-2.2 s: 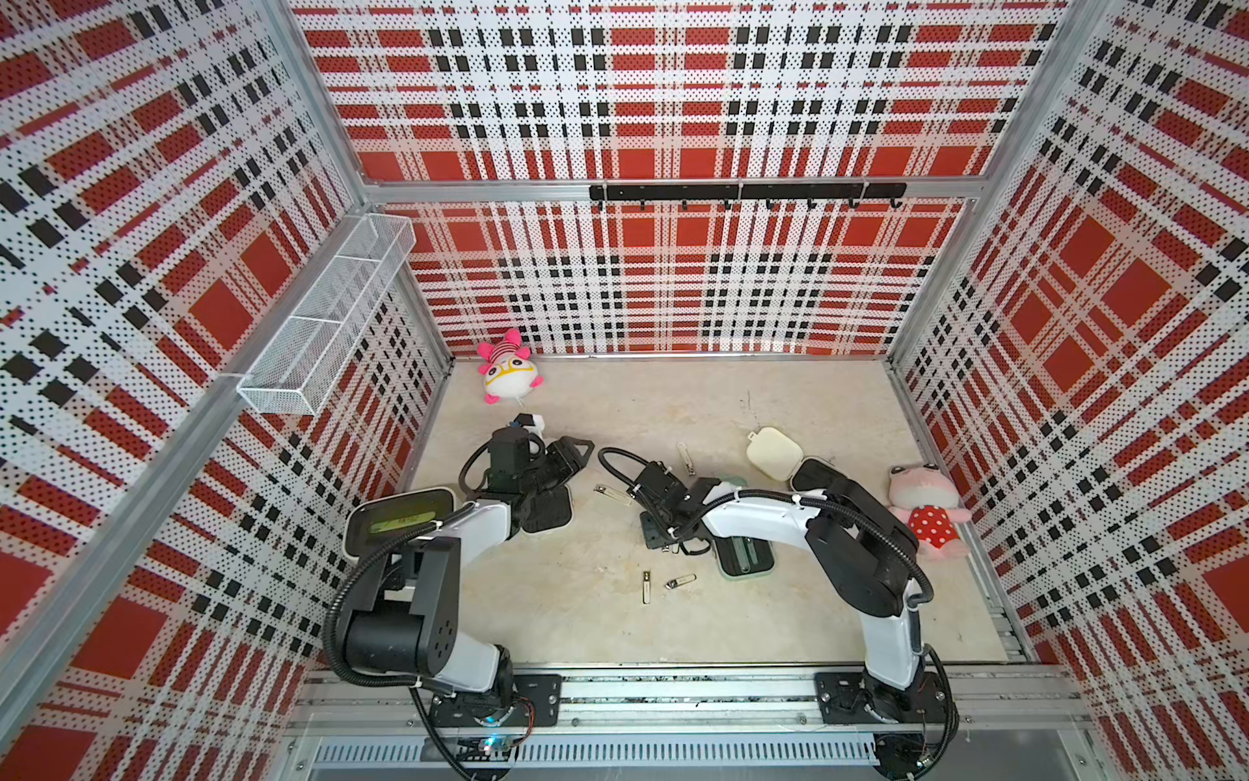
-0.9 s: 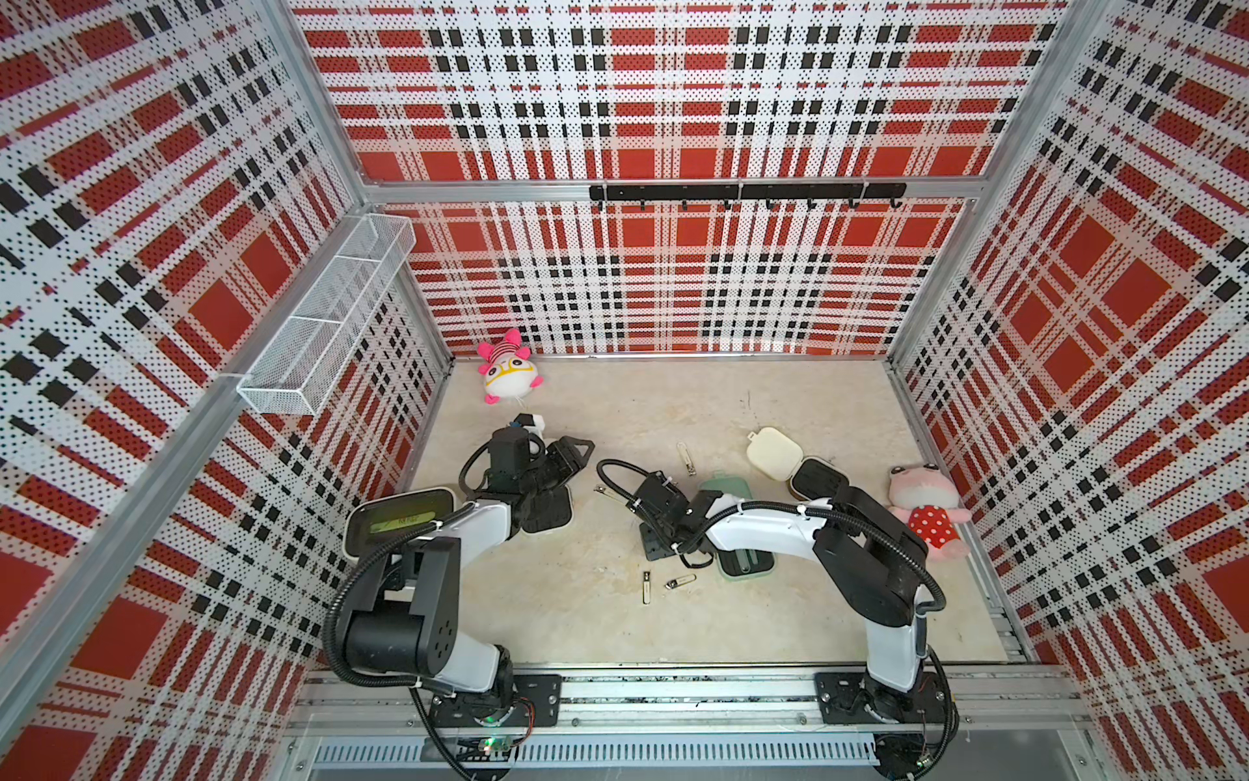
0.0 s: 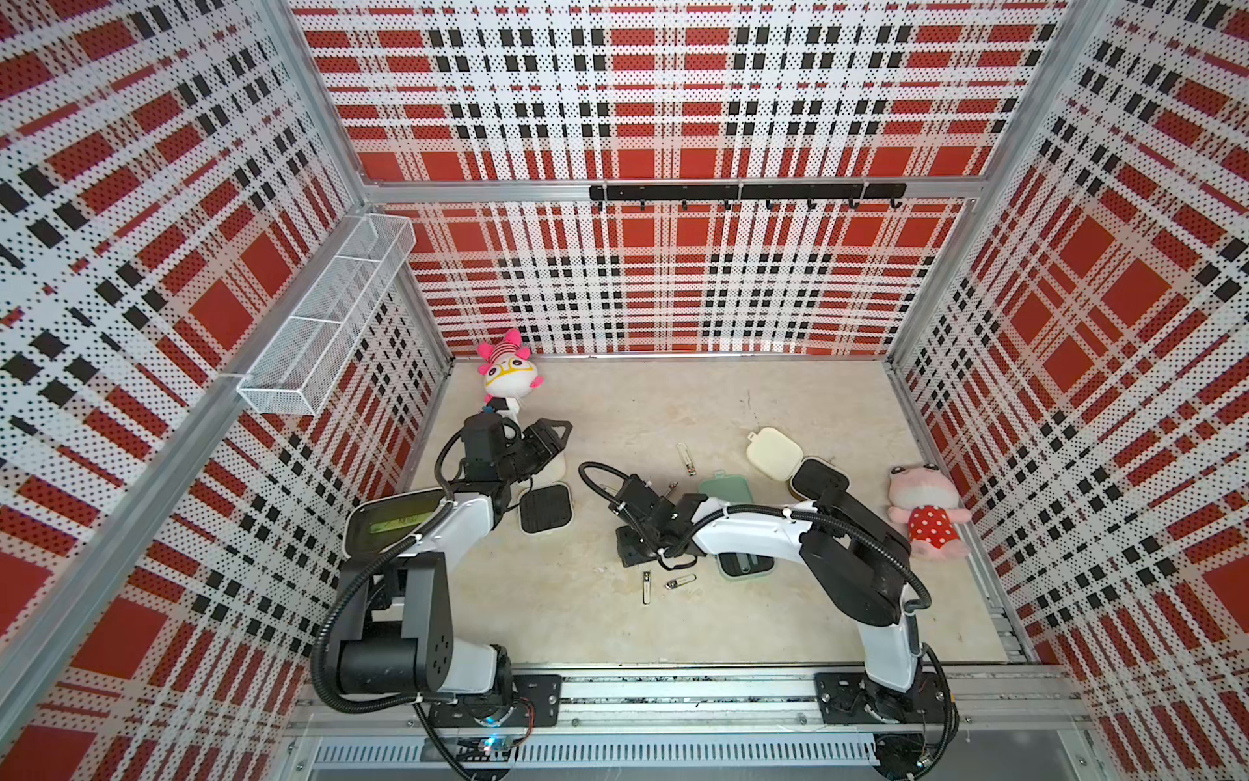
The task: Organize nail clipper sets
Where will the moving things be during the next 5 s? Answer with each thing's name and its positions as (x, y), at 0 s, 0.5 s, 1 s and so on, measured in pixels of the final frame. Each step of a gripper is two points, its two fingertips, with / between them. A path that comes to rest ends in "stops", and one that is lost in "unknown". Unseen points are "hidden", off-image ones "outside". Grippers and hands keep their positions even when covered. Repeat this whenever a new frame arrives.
robot's right gripper: (619, 552)/(638, 548) (606, 542)/(625, 536) (602, 553)/(622, 546) (615, 544)/(636, 539) (628, 546)/(649, 542) (629, 553)/(655, 544) (635, 560)/(659, 546) stops

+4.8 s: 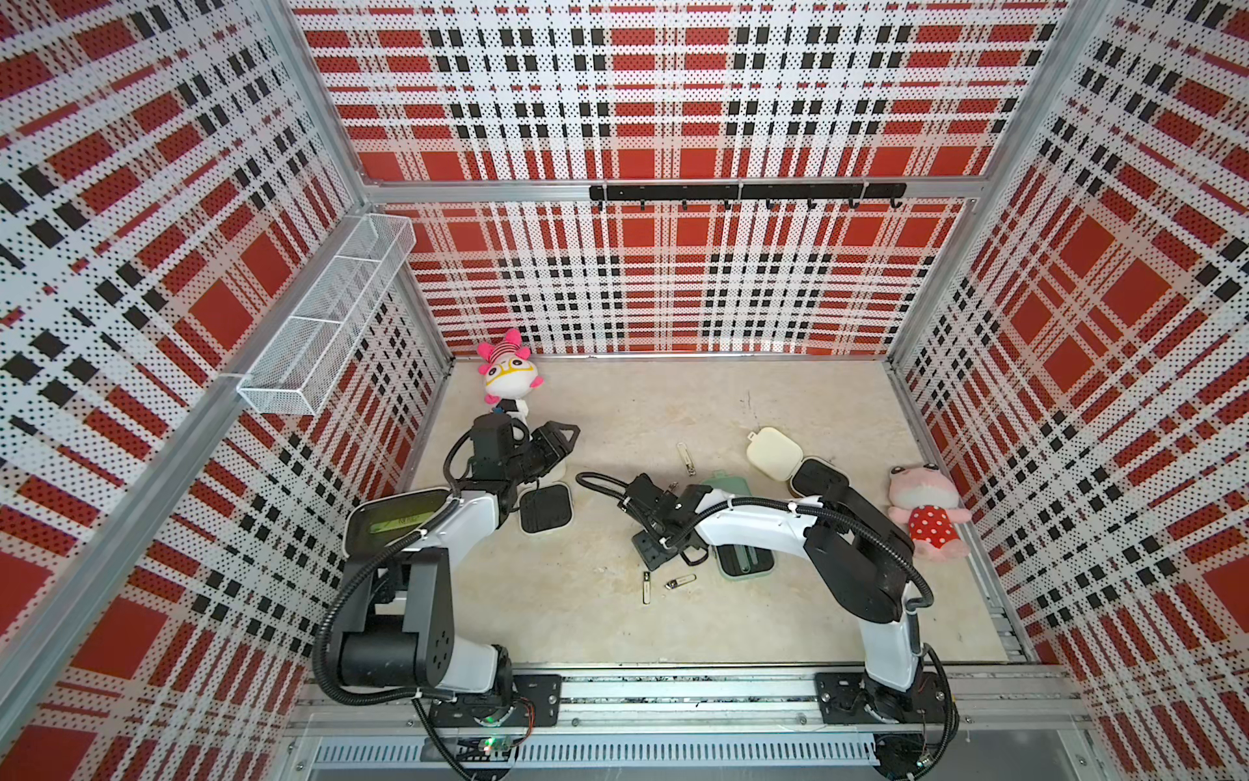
robot's left gripper: (562, 444)/(579, 429) (566, 445)/(583, 430) (568, 445)/(584, 430) (568, 445)/(584, 430) (569, 446)/(585, 431) (624, 455)/(641, 443) (723, 468)/(742, 460) (732, 481)/(750, 473) (715, 486)/(732, 478) stops
robot's right gripper: (645, 554)/(667, 540) (644, 558)/(666, 545) (648, 564)/(665, 553) (649, 558)/(658, 552) (648, 553)/(654, 549) (692, 521)/(698, 519) (756, 539)/(763, 539) stops

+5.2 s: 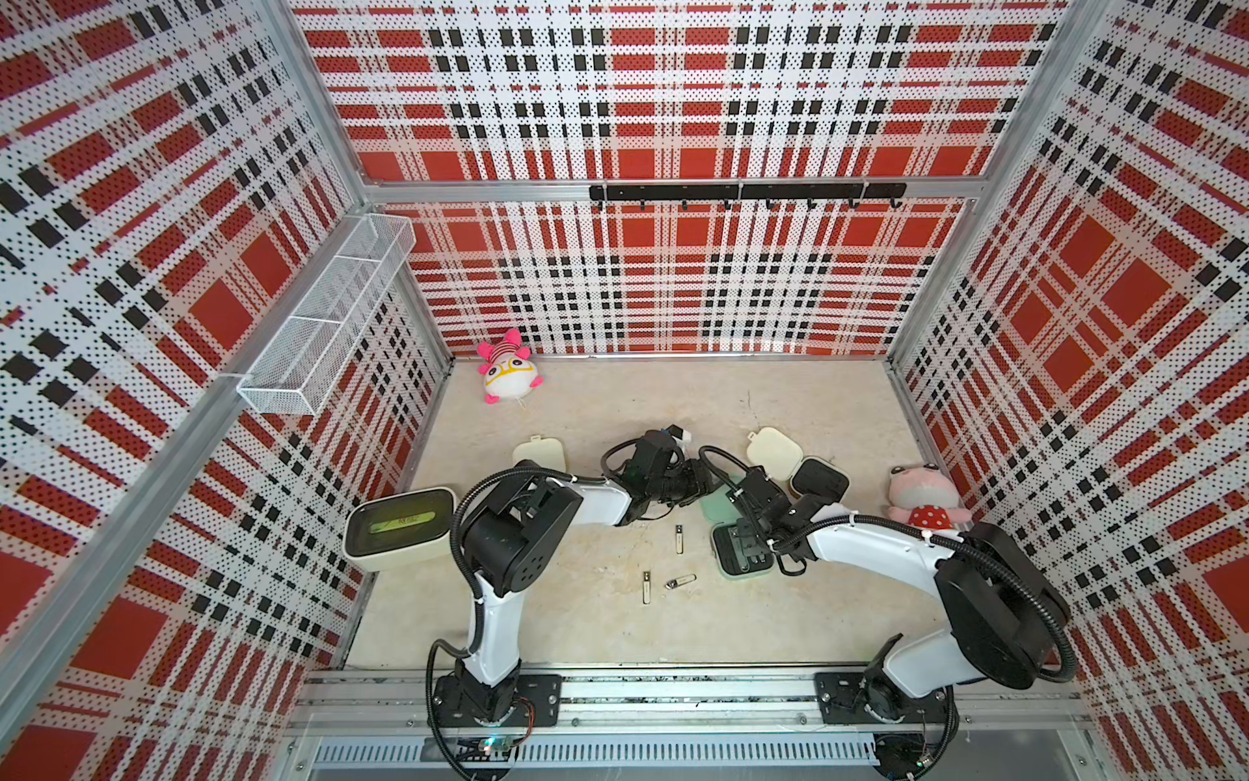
mint green manicure case: (736, 527) (736, 527) (736, 527) (736, 527) (736, 527) (736, 527) (735, 525) (734, 522) (733, 518) (726, 509) (720, 501)
robot's left gripper: (711, 486)/(728, 477) (710, 486)/(728, 477) (710, 485)/(727, 477) (708, 484)/(726, 475) (708, 484)/(725, 475) (707, 484)/(725, 475) (683, 464)/(704, 453) (684, 491)/(708, 481) (687, 491)/(709, 482) (683, 480)/(705, 471) (675, 457)/(697, 447)
robot's right gripper: (755, 533)/(764, 532) (753, 532)/(758, 532) (753, 534)/(756, 533) (747, 537)/(750, 537) (749, 543)/(752, 543) (752, 546)/(754, 546) (742, 541)/(754, 541) (756, 580)/(772, 582) (753, 573)/(770, 577) (760, 554)/(776, 558) (763, 544)/(780, 548)

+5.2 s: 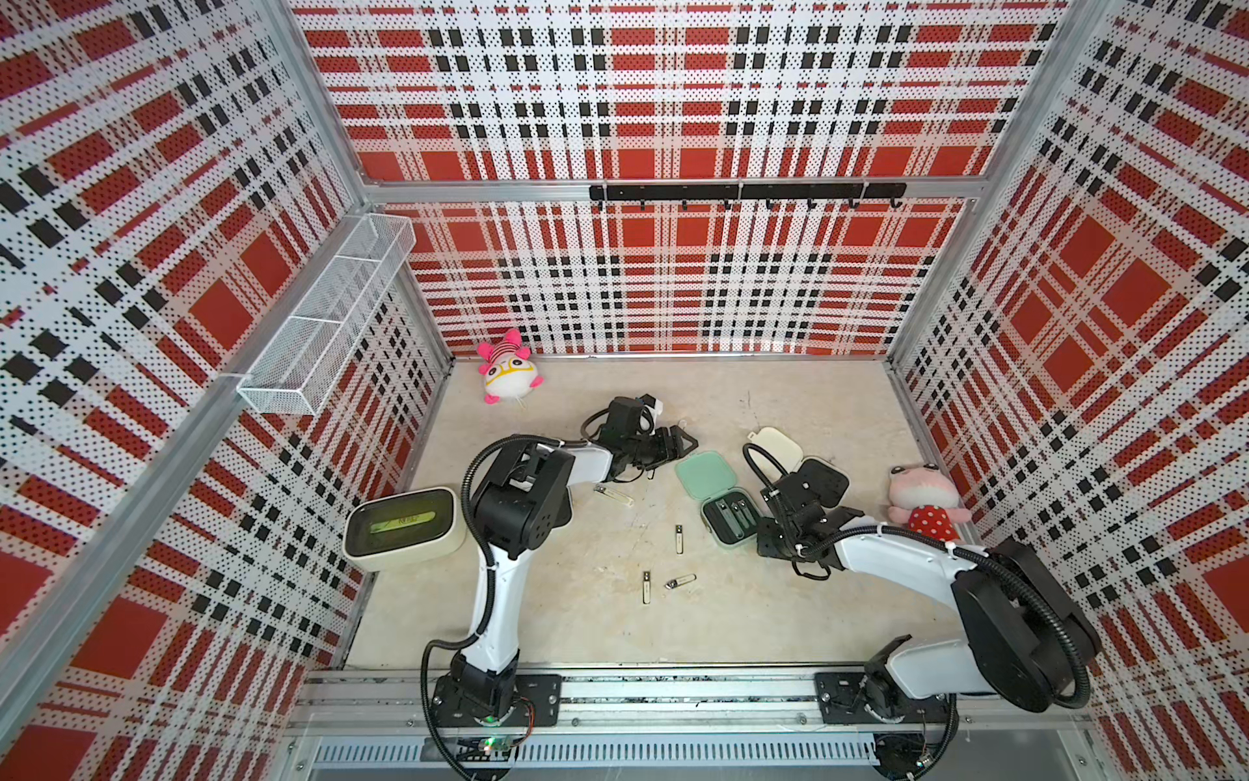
robot's left gripper: (676, 454)/(698, 445) (679, 454)/(701, 447) (680, 448)/(700, 441) (697, 453)/(715, 443) (718, 476)/(734, 465) (718, 492)/(735, 481) (713, 489)/(732, 480) (705, 482)/(725, 473) (688, 463)/(711, 459) (702, 472)/(725, 471) (697, 476)/(720, 475)
robot's right gripper: (760, 539)/(778, 543) (760, 527)/(778, 530) (758, 526)/(776, 529) (753, 521)/(771, 523) (751, 513)/(769, 517) (742, 505)/(757, 510) (733, 510)/(747, 515) (730, 510)/(744, 516) (727, 506)/(741, 512) stops

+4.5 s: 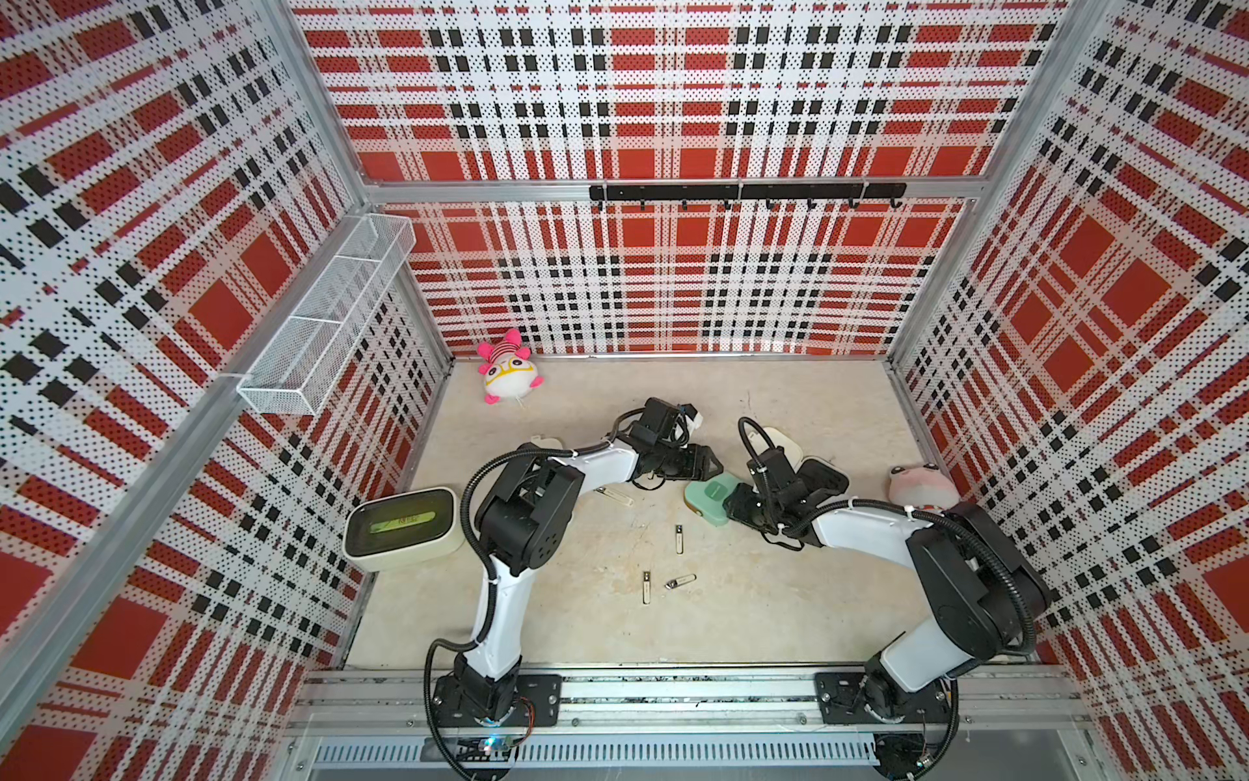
mint green manicure case: (714, 496) (712, 496) (710, 494) (710, 489) (708, 465) (711, 433) (713, 411) stops
cream case with black insert: (796, 467) (796, 467) (796, 467) (796, 467) (796, 467) (796, 467) (796, 467) (795, 467) (792, 467) (789, 468) (768, 477)
robot's left gripper: (701, 472)/(724, 472) (696, 475)/(720, 474) (656, 428)/(680, 421) (612, 445)/(635, 434) (599, 442)/(621, 430) (598, 448)/(620, 436) (614, 458)/(637, 448) (651, 469)/(674, 463) (658, 467)/(681, 460) (657, 464)/(680, 456) (646, 464)/(668, 455)
robot's right gripper: (724, 505)/(738, 511) (720, 501)/(734, 510) (716, 497)/(744, 502) (703, 519)/(739, 517) (703, 494)/(730, 495) (708, 438)/(725, 440) (707, 417)/(730, 420) (771, 476)/(804, 481) (776, 490)/(810, 495) (780, 493)/(807, 497) (739, 507)/(755, 508)

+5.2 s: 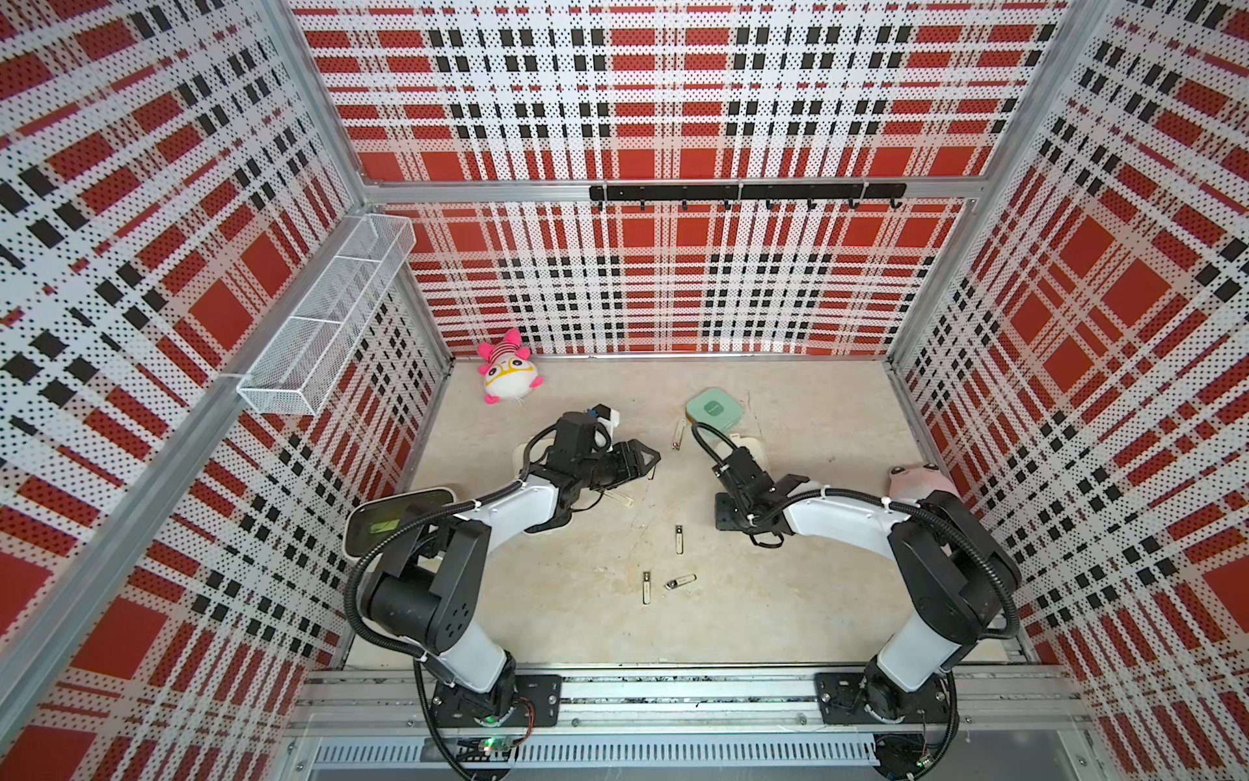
cream case with black insert: (755, 482) (736, 498) stops
robot's left gripper: (638, 466)/(659, 456) (629, 465)/(650, 455) (578, 443)/(597, 429) (537, 433)/(552, 415) (525, 441)/(538, 422) (526, 448)/(540, 429) (527, 451)/(541, 431) (560, 448)/(576, 431) (624, 451)/(643, 438) (689, 470)/(709, 460) (692, 471)/(712, 461)
robot's right gripper: (719, 515)/(735, 516) (704, 530)/(726, 531) (678, 498)/(708, 495) (639, 459)/(671, 449) (598, 496)/(625, 477) (593, 492)/(612, 478) (598, 491)/(607, 485) (612, 494)/(619, 490) (695, 485)/(703, 482) (733, 501)/(741, 498) (731, 500)/(738, 497)

